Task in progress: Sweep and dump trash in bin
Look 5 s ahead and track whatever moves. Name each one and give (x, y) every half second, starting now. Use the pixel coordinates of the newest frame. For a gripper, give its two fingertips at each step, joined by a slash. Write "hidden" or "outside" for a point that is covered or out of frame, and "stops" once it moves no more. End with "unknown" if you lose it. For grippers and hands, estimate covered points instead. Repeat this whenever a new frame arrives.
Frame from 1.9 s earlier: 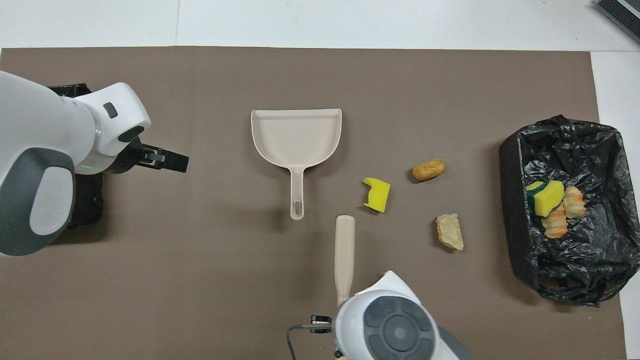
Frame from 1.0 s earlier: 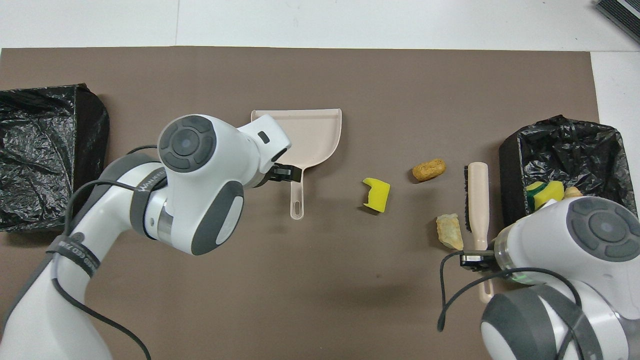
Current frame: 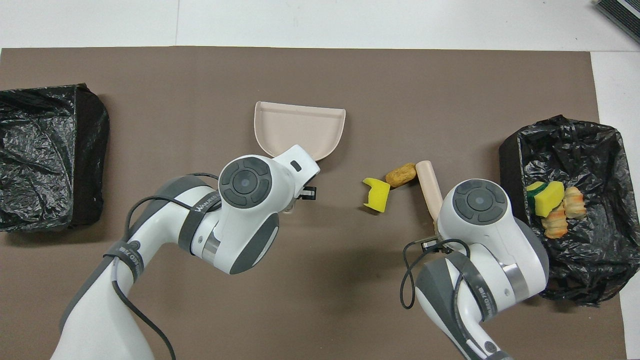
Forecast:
beige dustpan: (298, 139) (276, 138) (266, 159) (280, 194) (293, 199) (295, 196) (297, 190) (302, 188) stops
beige hand brush: (439, 219) (432, 217) (448, 230) (452, 249) (398, 244) (373, 242) (351, 232) (407, 216) (437, 200) (396, 207) (368, 218)
yellow sponge piece: (377, 194) (370, 199) (366, 202) (366, 202) (358, 199) (338, 190) (320, 179) (315, 175) stops
brown nugget: (402, 175) (393, 177) (387, 178) (387, 178) (385, 177) (380, 174) (380, 174) (380, 174) (380, 174) (362, 179) (343, 184)
pale bread chunk: hidden hidden hidden (426, 225) (380, 216) (353, 215) (326, 213) (328, 211) (331, 210) (330, 208) (326, 208)
robot's left gripper: (292, 190)/(279, 189) (219, 189)/(207, 182) (199, 206)/(194, 193) (231, 217)/(229, 204) (231, 215)/(228, 201) (239, 209)/(236, 196) stops
robot's right gripper: (451, 245)/(441, 248) (457, 250)/(445, 252) (490, 283)/(478, 282) (450, 277)/(439, 276) (387, 274)/(377, 274) (345, 277)/(335, 274) (324, 270)/(314, 267) (430, 257)/(419, 260) (461, 217)/(451, 222) (402, 243)/(393, 246) (362, 258)/(353, 260)

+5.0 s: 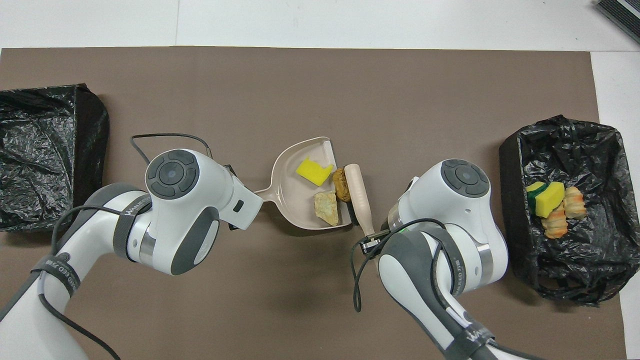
beige dustpan: (304, 184) (304, 183) (306, 182) (264, 167) (191, 159) (103, 170) (46, 180) (25, 175) (16, 168) (8, 157) (2, 148)
beige hand brush: (366, 219) (340, 222) (373, 222) (455, 228) (401, 243) (336, 257) (311, 278) (314, 287) stops
yellow sponge piece: (315, 171) (298, 165) (300, 164) (262, 146) (193, 136) (109, 144) (52, 152) (26, 148) (4, 144) (3, 139) (32, 117)
brown nugget: (342, 184) (318, 186) (319, 185) (281, 171) (210, 163) (123, 174) (65, 184) (37, 178) (10, 171) (23, 166) (45, 154)
pale bread chunk: (326, 208) (309, 212) (313, 211) (271, 199) (198, 193) (106, 203) (44, 212) (18, 205) (1, 200) (2, 193) (33, 177)
robot's left gripper: (242, 205)/(239, 193) (246, 205)/(243, 192) (238, 197)/(235, 185) (192, 184)/(190, 170) (110, 172)/(109, 158) (10, 178)/(12, 162) outside outside outside outside outside
robot's right gripper: (360, 259)/(351, 261) (369, 257)/(359, 260) (446, 259)/(434, 261) (484, 270)/(471, 270) (394, 285)/(382, 285) (338, 287)/(326, 286) (317, 318)/(306, 318) (322, 318)/(311, 317) (329, 315)/(308, 316) (342, 287)/(302, 290) (405, 228)/(363, 225)

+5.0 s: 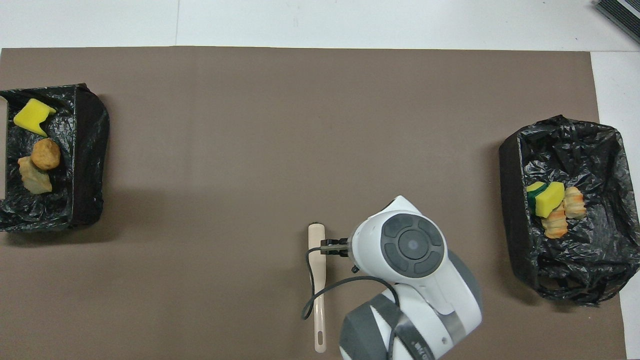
beige dustpan: (2, 148) hidden (41, 143) (93, 142) (149, 138) (253, 126) (306, 127) (310, 137) stops
robot's left gripper: outside outside outside (21, 164)/(16, 149) (123, 175)/(112, 165) (232, 176)/(218, 172) (304, 182)/(290, 181) (315, 185)/(296, 186) (290, 176)/(250, 180) (200, 154)/(157, 154) (121, 162)/(73, 157)
robot's right gripper: (409, 225)/(366, 223) (507, 182)/(458, 180) (609, 179)/(547, 178) (626, 184)/(565, 180) (626, 190)/(566, 185) (616, 191)/(558, 186) stops

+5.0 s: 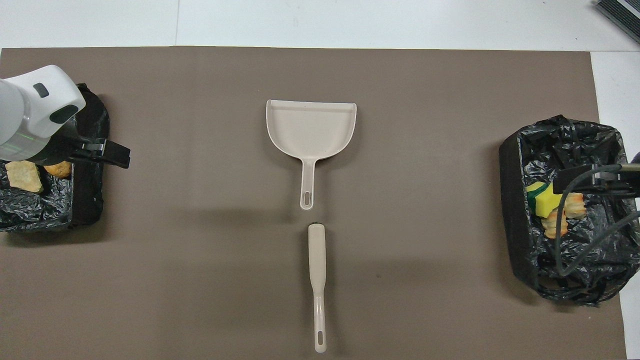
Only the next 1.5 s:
robot's left gripper: (124, 160)/(76, 156) (81, 180)/(25, 174) (75, 188)/(19, 181) (75, 188)/(19, 181)

